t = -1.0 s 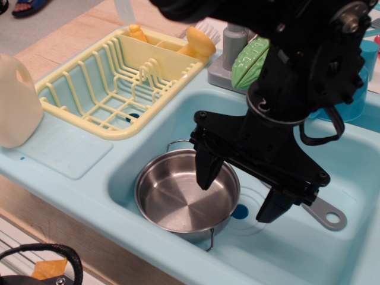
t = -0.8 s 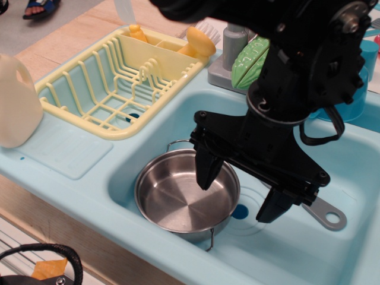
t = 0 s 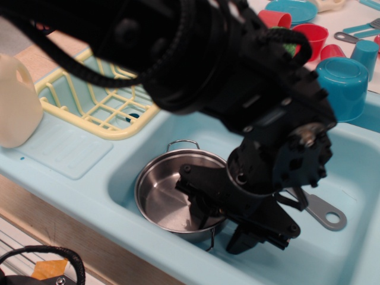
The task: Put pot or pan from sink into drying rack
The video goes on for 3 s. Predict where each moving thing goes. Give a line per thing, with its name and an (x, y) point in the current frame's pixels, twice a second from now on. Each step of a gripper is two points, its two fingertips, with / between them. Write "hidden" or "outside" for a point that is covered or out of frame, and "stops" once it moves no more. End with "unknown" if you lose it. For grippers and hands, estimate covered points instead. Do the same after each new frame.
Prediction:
stainless steel pot: (188, 195) (197, 183) (207, 159) (188, 97) (132, 71) (121, 80) (121, 102)
black robot gripper: (198, 227)/(232, 252) (222, 218)/(239, 232) (245, 191)/(256, 201) (219, 136)/(227, 146) (158, 110)/(167, 120) (138, 93)/(149, 111) (127, 76)/(144, 108)

